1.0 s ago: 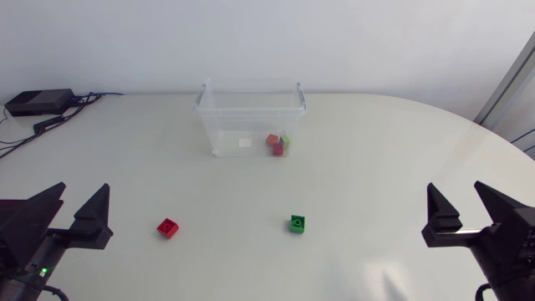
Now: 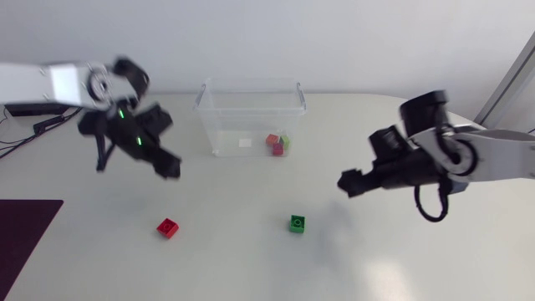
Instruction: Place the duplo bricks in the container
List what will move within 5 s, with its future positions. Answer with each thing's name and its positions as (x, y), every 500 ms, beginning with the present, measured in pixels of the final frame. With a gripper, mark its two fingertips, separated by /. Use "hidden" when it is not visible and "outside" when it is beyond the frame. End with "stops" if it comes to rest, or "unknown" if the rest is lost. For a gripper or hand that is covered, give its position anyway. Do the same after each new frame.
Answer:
red duplo brick: (168, 228) (168, 228) (168, 230) (180, 230) (180, 230) (180, 230) (178, 230) (191, 190) (220, 148) (231, 132) (231, 133)
green duplo brick: (297, 224) (297, 224) (268, 183) hidden (267, 177) (267, 176) (285, 129) (284, 116) (267, 129) (235, 140) (219, 145)
robot's left gripper: (158, 168)/(179, 183) (163, 219)/(177, 244) (169, 222)/(175, 233) (177, 179)/(183, 190) (174, 225)/(187, 244) (170, 228)/(186, 246) (181, 229)/(189, 237) (194, 143)/(203, 150) (216, 80)/(236, 89) outside (79, 128)/(126, 142)
robot's right gripper: (335, 191)/(364, 183) (306, 224)/(321, 197) (289, 239)/(300, 210) (257, 189)/(273, 166) (256, 186)/(273, 168) (265, 182)/(272, 177) (281, 146)/(290, 139) (284, 109)/(293, 103) (266, 99)/(279, 91) (319, 17)/outside (405, 135)/(460, 120)

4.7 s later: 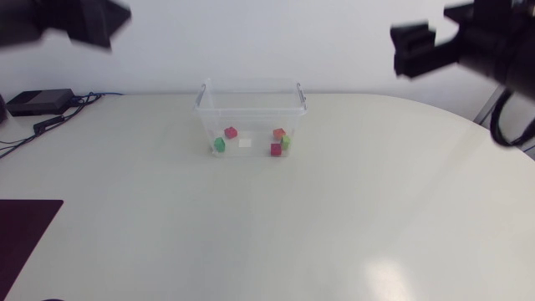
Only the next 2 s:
robot's left gripper: (86, 15)/(140, 28) (56, 129)/(108, 139) (64, 157)/(114, 162) (64, 171)/(113, 175) (68, 184)/(114, 187)
robot's right gripper: (381, 41)/(437, 21) (433, 136)/(496, 124) (442, 159)/(503, 155) (425, 176)/(478, 172) (417, 188)/(464, 186)

